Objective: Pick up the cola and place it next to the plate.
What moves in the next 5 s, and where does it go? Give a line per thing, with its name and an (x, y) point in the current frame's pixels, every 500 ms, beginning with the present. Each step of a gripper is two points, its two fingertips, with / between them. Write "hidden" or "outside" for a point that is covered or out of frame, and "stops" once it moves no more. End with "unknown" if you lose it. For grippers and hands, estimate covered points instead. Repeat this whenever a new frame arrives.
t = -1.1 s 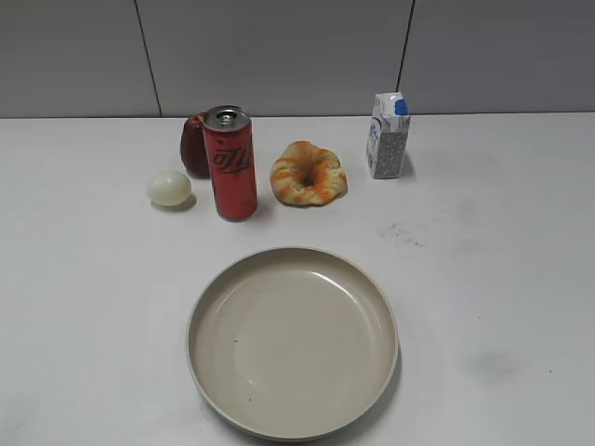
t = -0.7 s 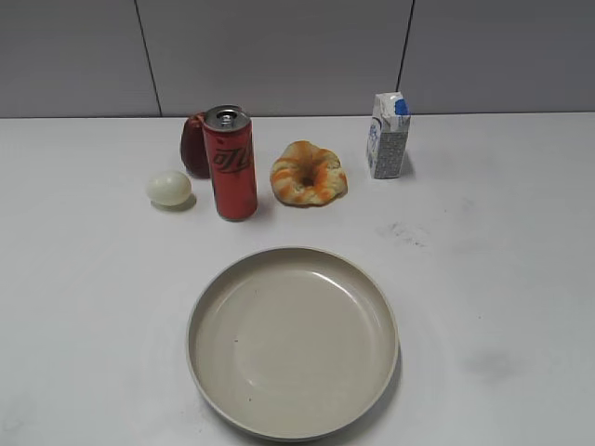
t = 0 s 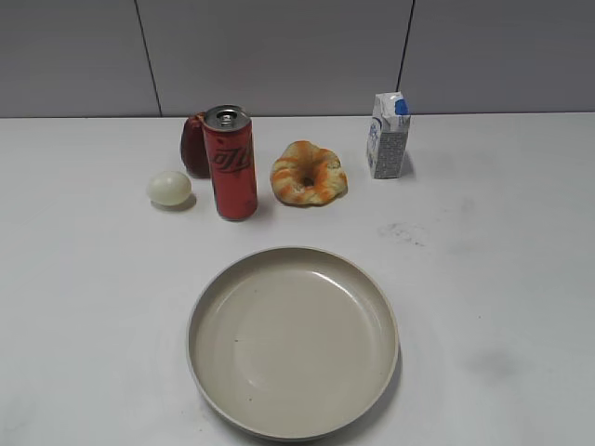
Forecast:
red cola can: (231, 163) (231, 163) (231, 163) (231, 163) (231, 163) (278, 148) (385, 114) (489, 90) (478, 223) (450, 258) (441, 273)
robot's right gripper: outside (420, 123)/(475, 108) (225, 65)/(280, 50) (196, 100)/(245, 85) (201, 133)/(245, 116) (206, 131)/(242, 117) (257, 25)/(300, 11) (500, 84)/(554, 63) (465, 216)/(515, 201) (443, 239)/(490, 227) (431, 240)/(486, 228)

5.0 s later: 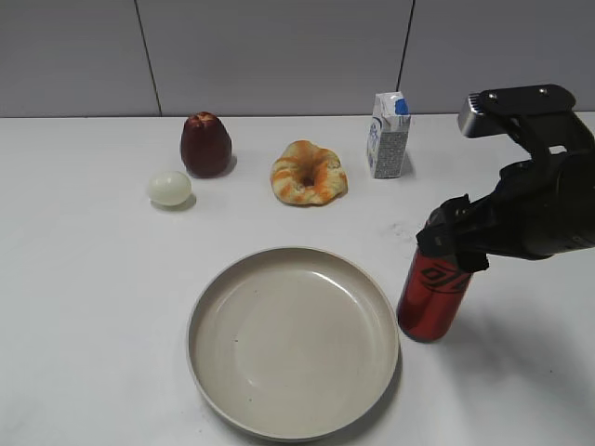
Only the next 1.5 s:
robot's right gripper: (430, 241)/(487, 228) (487, 209)/(552, 185) outside outside

